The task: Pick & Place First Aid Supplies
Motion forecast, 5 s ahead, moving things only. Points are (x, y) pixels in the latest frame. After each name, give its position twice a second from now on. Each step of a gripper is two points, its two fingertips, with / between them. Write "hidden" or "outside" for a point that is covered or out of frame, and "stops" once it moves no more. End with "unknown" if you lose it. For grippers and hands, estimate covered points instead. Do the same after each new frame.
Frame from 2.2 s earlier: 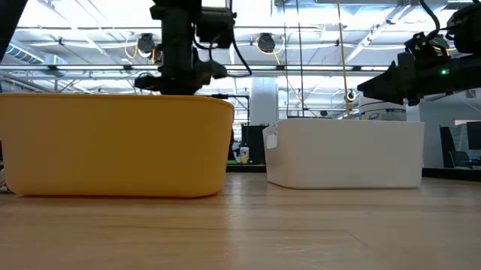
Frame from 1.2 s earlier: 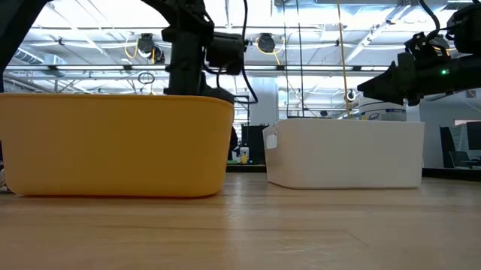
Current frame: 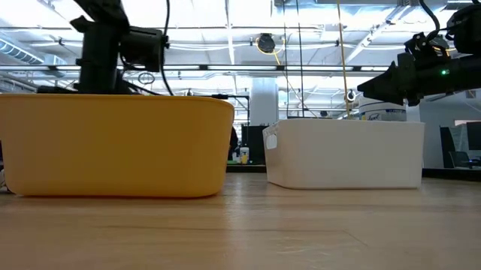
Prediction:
robot's left gripper: (78, 145)/(104, 148) (57, 166)/(83, 171) (61, 173)/(84, 178) (64, 175)/(65, 176) (73, 157)/(73, 157) (103, 131)/(104, 131) (165, 118)/(165, 118) (168, 151)/(168, 151) (171, 153)/(174, 154) (165, 130)/(163, 126) (119, 139)/(108, 138)

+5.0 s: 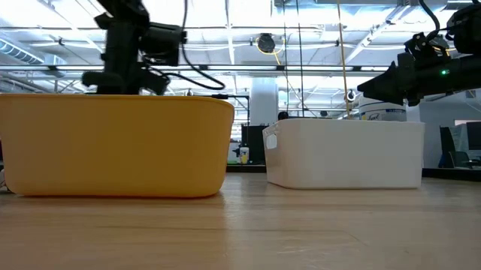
robot's left gripper: (119, 139)/(108, 138) (83, 153)/(73, 153) (71, 169)/(63, 170) (91, 175)/(86, 177) (93, 177)/(93, 177) (90, 147)/(90, 147) (112, 127)/(112, 127) (163, 114)/(163, 114) (177, 136)/(177, 136) (186, 158)/(186, 157) (180, 140)/(199, 139)

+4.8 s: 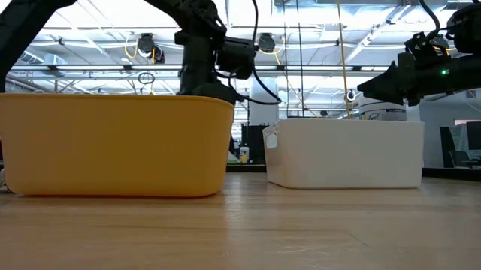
robot's left gripper: (184, 149)/(193, 149) (164, 135)/(189, 134) (99, 132)/(119, 131) (62, 158)/(81, 161) (71, 177)/(83, 180) (77, 172)/(78, 172) (72, 145)/(73, 145) (132, 117)/(132, 117) (166, 133)/(167, 133) (169, 145)/(175, 145) (161, 134)/(185, 133)

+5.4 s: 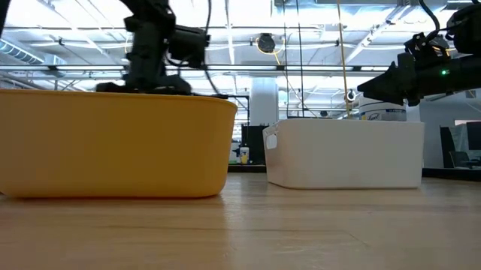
robot's left gripper: (121, 134)/(146, 135) (73, 138)/(102, 140) (49, 170)/(79, 173) (54, 177)/(70, 178) (66, 165)/(66, 165) (85, 134)/(85, 134) (154, 116)/(154, 116) (174, 137)/(174, 137) (175, 143)/(183, 142) (166, 131)/(190, 126) (117, 133)/(144, 116)

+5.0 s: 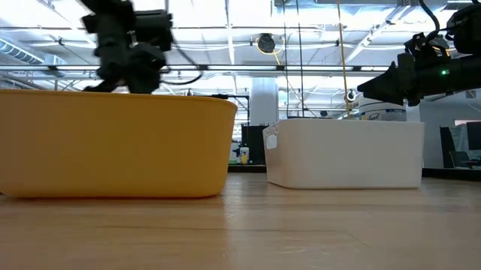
robot's left gripper: (117, 133)/(144, 116) (58, 164)/(94, 149) (71, 173)/(116, 156) (55, 183)/(108, 169) (60, 182)/(82, 178) (77, 176)/(77, 176) (77, 141)/(77, 141) (153, 115)/(153, 115) (186, 141)/(186, 141) (178, 146)/(192, 144) (174, 132)/(190, 117)

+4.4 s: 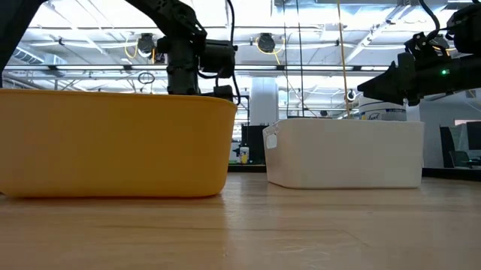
robot's left gripper: (181, 146)/(189, 145) (172, 137)/(194, 125) (131, 115)/(136, 95) (41, 115)/(24, 92) outside outside outside outside outside outside (80, 44)/(80, 44)

